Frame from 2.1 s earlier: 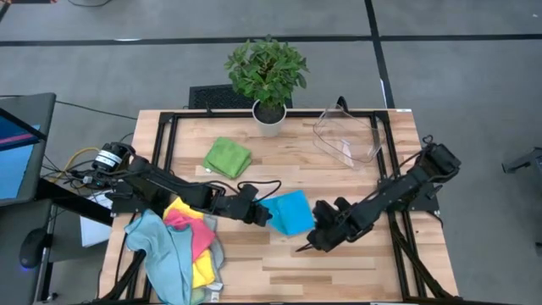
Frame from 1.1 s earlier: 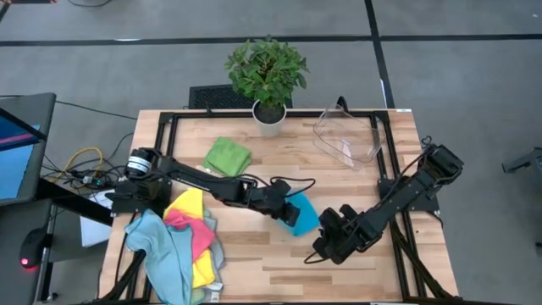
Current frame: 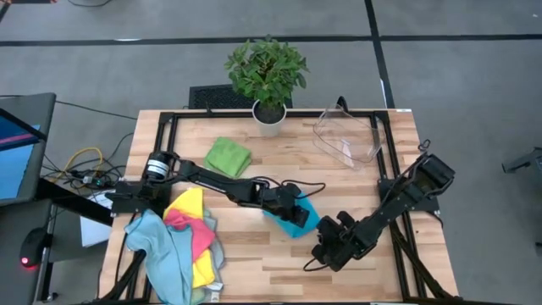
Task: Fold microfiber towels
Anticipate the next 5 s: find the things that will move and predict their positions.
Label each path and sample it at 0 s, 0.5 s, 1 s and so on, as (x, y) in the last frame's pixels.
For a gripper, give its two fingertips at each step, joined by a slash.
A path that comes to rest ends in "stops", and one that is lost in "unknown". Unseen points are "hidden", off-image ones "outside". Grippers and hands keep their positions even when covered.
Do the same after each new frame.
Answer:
robot's left gripper: (307, 218)/(307, 218) (311, 216)/(311, 216) (313, 217)/(313, 217) (316, 214)/(316, 214) (317, 214)/(317, 214) (316, 218)/(316, 218) (318, 212)/(318, 212) (319, 219)/(319, 219) (320, 216)/(320, 216) (319, 217)/(321, 219) (317, 215)/(322, 221)
robot's right gripper: (318, 236)/(321, 232) (318, 238)/(321, 233) (320, 237)/(323, 233) (317, 234)/(319, 230) (315, 229)/(317, 226) (315, 225)/(316, 225) (316, 225)/(317, 224) (313, 222)/(314, 221) (312, 225)/(313, 225) stops

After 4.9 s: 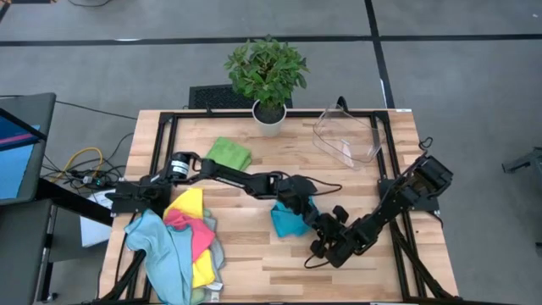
robot's left gripper: (318, 216)/(323, 221) (318, 213)/(322, 220) (318, 210)/(322, 219) (316, 206)/(324, 215) (297, 205)/(302, 213) (283, 232)/(276, 247) (292, 231)/(285, 246) (290, 229)/(285, 242) (286, 227)/(284, 233) (295, 223)/(295, 224) (301, 194)/(301, 194)
robot's right gripper: (312, 226)/(313, 225) (310, 230)/(311, 229) (310, 231)/(311, 231) (311, 235)/(312, 234) stops

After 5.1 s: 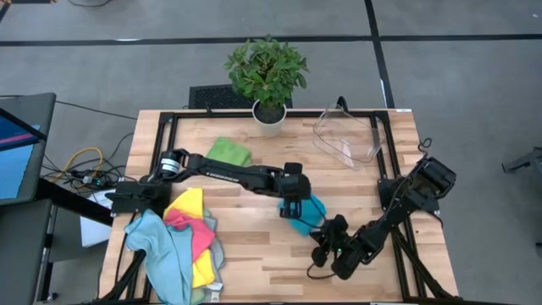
robot's left gripper: (302, 192)/(302, 192) (309, 191)/(309, 192) (310, 189)/(310, 189) (312, 187)/(312, 187) (313, 187)/(313, 187) (313, 187)/(313, 187) (316, 189)/(316, 193) (309, 177)/(312, 189) (310, 199)/(312, 203) (306, 202)/(307, 203) (309, 197)/(309, 198)
robot's right gripper: (309, 234)/(310, 233) (312, 220)/(313, 219) (326, 213)/(331, 208) (330, 218)/(335, 208) (326, 216)/(330, 206) (328, 217)/(328, 216) (330, 216)/(331, 214) (331, 216)/(332, 214) (327, 212)/(329, 207) stops

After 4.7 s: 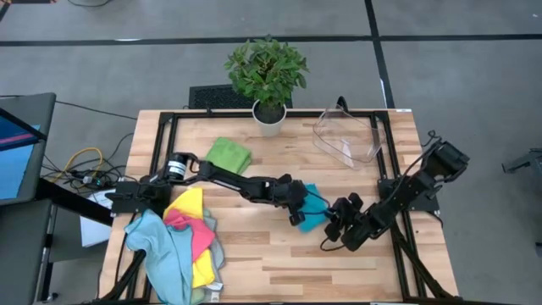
bright blue towel: (307, 208) (307, 208) (307, 208) (307, 208) (307, 208) (303, 203) (282, 181) (273, 177) stops
robot's left gripper: (304, 202)/(305, 203) (308, 189)/(309, 193) (287, 182)/(294, 192) (293, 191)/(299, 202) (291, 199)/(297, 208) (291, 198)/(291, 199) (268, 174)/(268, 174) (256, 172)/(263, 175) (248, 157)/(260, 163) (262, 169)/(266, 171) (252, 178)/(253, 179)
robot's right gripper: (325, 213)/(328, 209) (326, 215)/(330, 210) (329, 215)/(337, 210) (323, 217)/(332, 213) (320, 217)/(328, 214) (324, 207)/(330, 204) (318, 207)/(325, 205) (303, 200)/(309, 197) (282, 186)/(287, 183) (283, 189)/(287, 187) (286, 184)/(290, 181)

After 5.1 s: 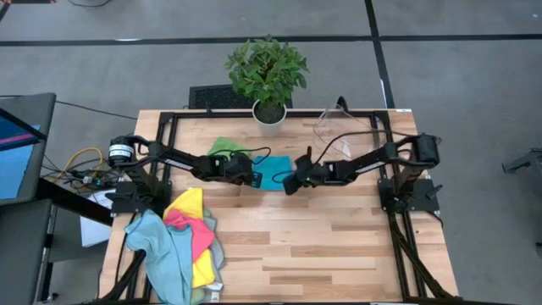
folded green towel: (227, 158) (227, 158) (227, 158) (227, 158) (227, 158) (227, 158) (228, 157) (231, 156) (239, 152) (249, 147) (275, 154)
robot's left gripper: (253, 177)/(254, 178) (260, 165)/(261, 165) (261, 179)/(262, 180) (249, 159)/(256, 161) (229, 145)/(239, 149) (208, 147)/(221, 155) (210, 157)/(223, 163) (224, 160)/(225, 161) (225, 150)/(225, 150) (241, 141)/(241, 141) (270, 155)/(270, 155)
robot's right gripper: (286, 180)/(291, 177) (284, 179)/(288, 177) (284, 181)/(289, 178) (284, 172)/(289, 168) (281, 179)/(286, 172) (283, 180)/(287, 173) (283, 180)/(287, 174) (283, 178)/(287, 173) (285, 190)/(288, 186) (303, 201)/(306, 196) (315, 206)/(317, 201)

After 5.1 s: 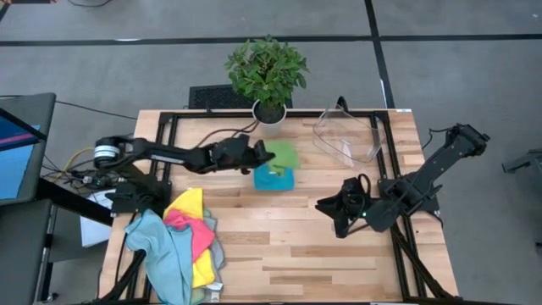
folded green towel: (280, 156) (291, 156) (290, 162) (278, 172) (275, 172) (273, 173) (272, 174) (271, 175) (270, 175) stops
robot's left gripper: (275, 155)/(275, 155) (281, 163)/(281, 163) (281, 167)/(281, 167) (264, 176)/(265, 176) (262, 177)/(264, 177) (262, 180)/(263, 180) (258, 179)/(263, 180) (247, 178)/(259, 179) (253, 151)/(263, 151) (264, 172)/(265, 172) (256, 172)/(256, 172)
robot's right gripper: (315, 206)/(318, 201) (316, 205)/(319, 200) (316, 205)/(319, 199) (306, 201)/(310, 196) (282, 187)/(286, 182) (281, 190)/(285, 186) (279, 190)/(283, 186) (279, 190)/(283, 186) (276, 177)/(279, 173) stops

